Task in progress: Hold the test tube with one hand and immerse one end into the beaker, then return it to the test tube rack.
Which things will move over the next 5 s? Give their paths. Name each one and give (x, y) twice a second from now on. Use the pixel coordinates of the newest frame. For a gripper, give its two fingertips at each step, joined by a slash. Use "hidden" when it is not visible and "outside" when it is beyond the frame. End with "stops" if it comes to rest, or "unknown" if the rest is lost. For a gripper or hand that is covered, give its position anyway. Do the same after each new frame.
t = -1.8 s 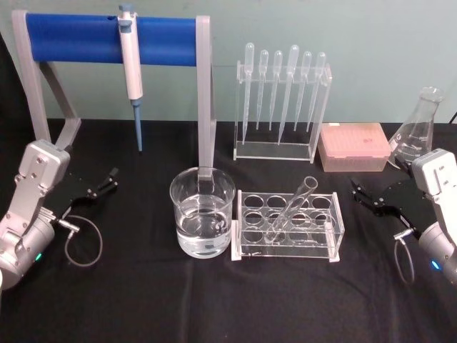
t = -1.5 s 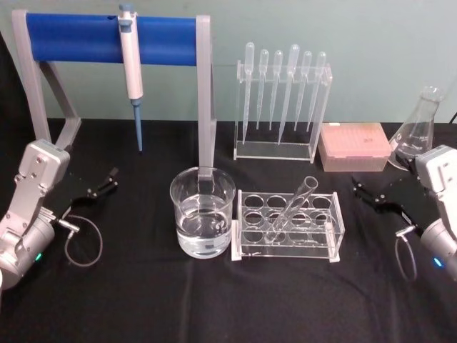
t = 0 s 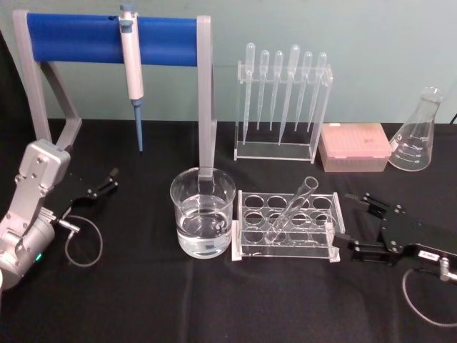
glass test tube: (291, 209) (291, 209) (291, 209) (291, 209) (291, 209) (290, 210) (291, 201) (295, 186) (302, 159) (301, 155) (301, 155)
robot's right gripper: (335, 242)/(344, 204) (307, 234)/(317, 194) (293, 223)/(305, 183) (290, 222)/(302, 182) (292, 213)/(299, 189) (296, 205)/(299, 195) (295, 203)/(298, 193) (299, 178)/(301, 167) (306, 148)/(308, 136) (306, 143)/(307, 131) (305, 142)/(307, 131)

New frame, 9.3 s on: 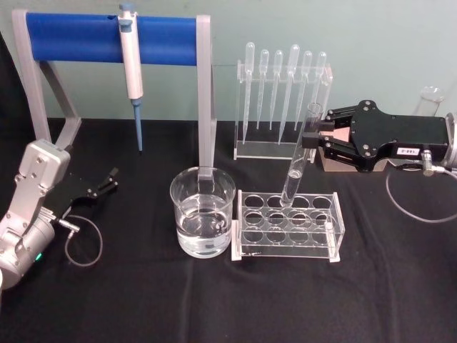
glass test tube: (301, 155) (301, 155) (286, 137) (262, 139) (231, 153) (205, 172) (207, 189) (209, 193) stops
robot's right gripper: (306, 142)/(307, 131) (306, 142)/(307, 131) (301, 130)/(303, 119) (247, 101)/(248, 89) (211, 121)/(212, 110) (204, 163)/(205, 152) (207, 181)/(208, 170) (208, 187)/(210, 177) stops

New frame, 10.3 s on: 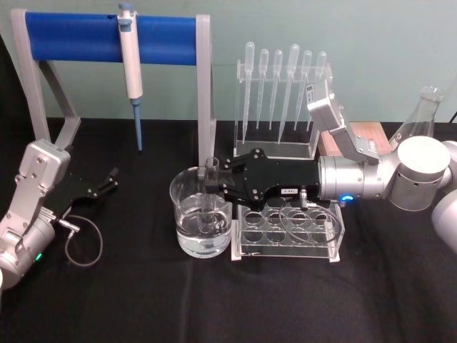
glass test tube: (209, 195) (210, 194) (210, 193) (211, 186) (223, 151) (257, 146) (289, 164) (300, 178) (296, 186) (292, 195) (289, 201)
robot's right gripper: (209, 189)/(210, 178) (209, 189)/(210, 178) (209, 189)/(210, 178) (212, 180)/(213, 169) (224, 139)/(224, 126) (260, 125)/(261, 111) (304, 158)/(305, 145) (304, 170)/(306, 158) (298, 180)/(300, 168) (297, 187)/(299, 175) (293, 195)/(295, 183)

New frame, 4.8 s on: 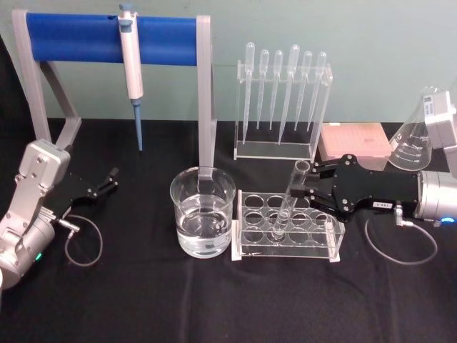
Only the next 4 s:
glass test tube: (290, 199) (288, 204) (288, 206) (289, 209) stops
robot's right gripper: (294, 192)/(296, 181) (292, 197)/(294, 186) (292, 198)/(294, 187) (291, 200)/(293, 184) (288, 210)/(295, 173) (320, 155)/(342, 114) (365, 152)/(403, 132) (361, 172)/(400, 154) (363, 171)/(401, 154)

